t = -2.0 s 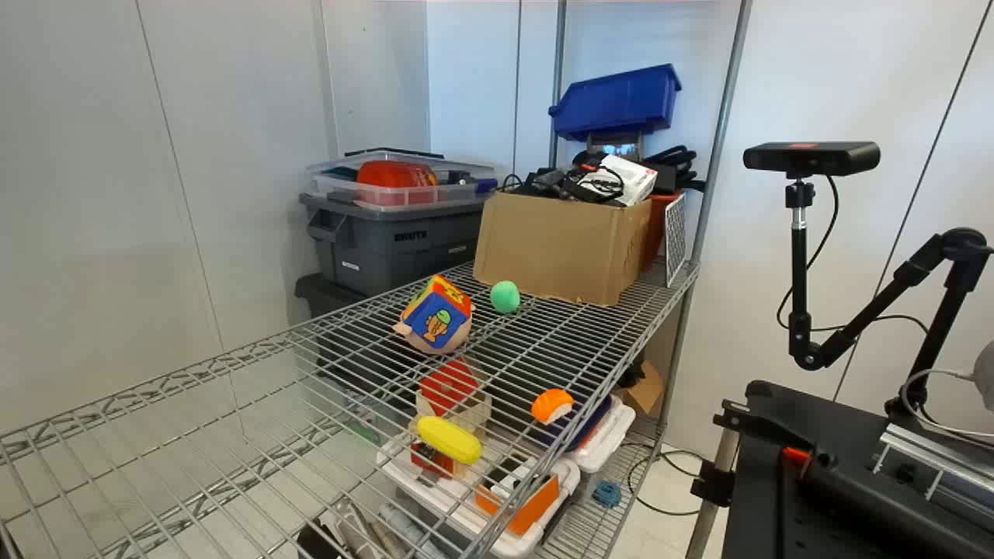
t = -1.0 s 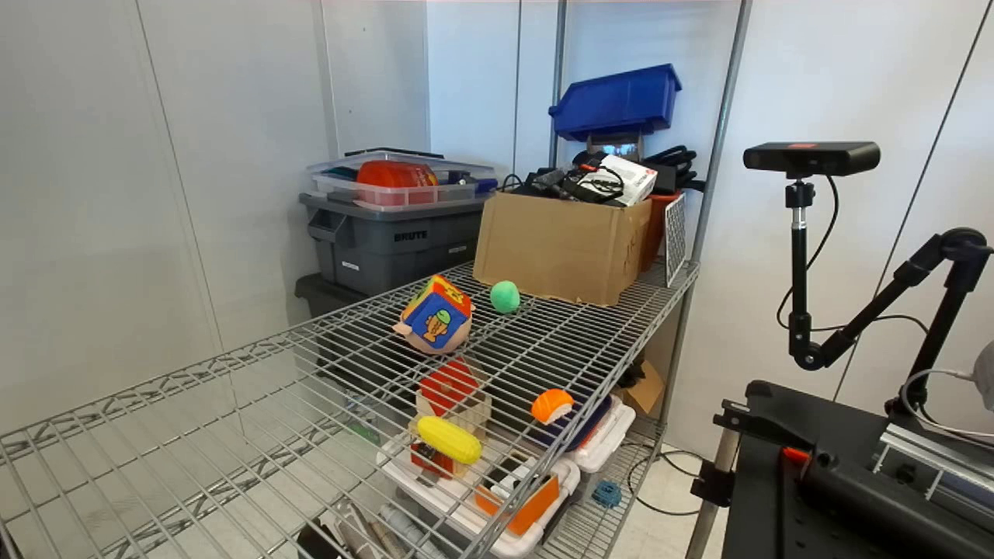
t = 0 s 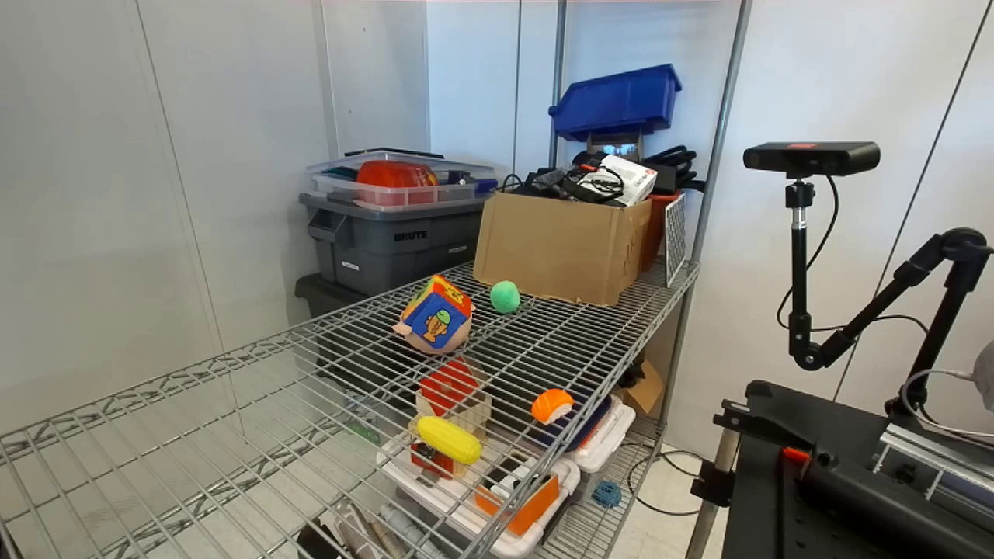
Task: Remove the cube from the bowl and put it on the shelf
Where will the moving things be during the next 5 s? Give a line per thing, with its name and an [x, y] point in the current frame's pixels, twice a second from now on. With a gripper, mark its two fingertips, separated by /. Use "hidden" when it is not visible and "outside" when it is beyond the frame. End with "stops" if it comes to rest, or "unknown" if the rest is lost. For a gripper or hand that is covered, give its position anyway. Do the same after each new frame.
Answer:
gripper: outside [657, 18]/outside [519, 89]/[457, 52] [501, 128]/[443, 103] [505, 192]/[450, 176] [501, 235]/[447, 223] [495, 272]/[441, 264] [487, 286]/[436, 278] [464, 284]/[414, 272] [456, 285]/[407, 271] [461, 290]/[413, 279]

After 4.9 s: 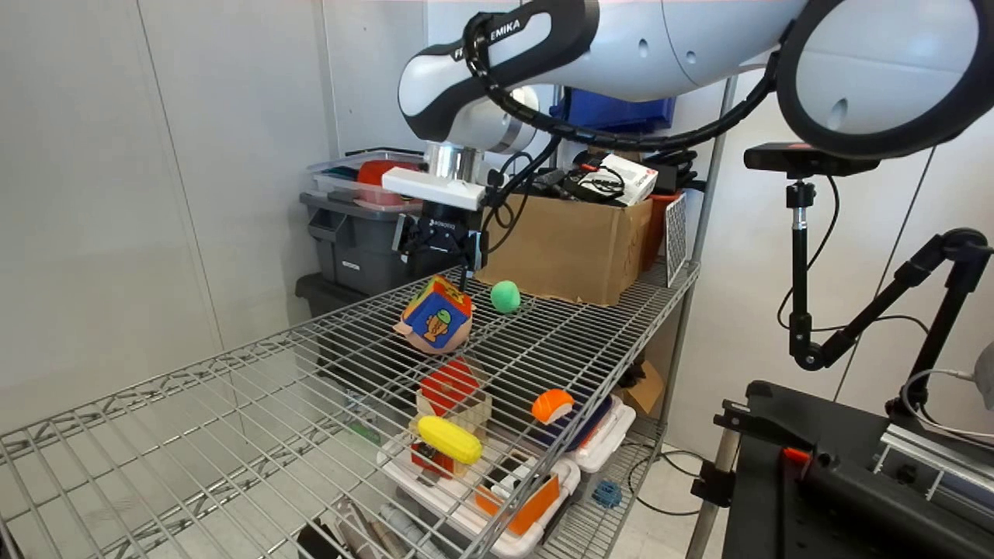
colorful soft cube: [436, 314] [439, 315] [429, 314] [382, 293] [330, 254] [330, 288] [345, 326] [367, 357] [367, 370] [353, 376] [349, 377]
pink bowl with handles: [436, 328] [439, 328] [432, 330] [410, 337] stops
gripper: [460, 290]/[412, 277] [460, 298]/[429, 292] [440, 296]/[431, 294] [396, 280]/[391, 278] [344, 234]/[337, 232] [339, 260]/[331, 258] [362, 313]/[355, 313] [379, 334]/[370, 334] [396, 335]/[351, 335] [375, 318]/[307, 312] [331, 274]/[254, 259]

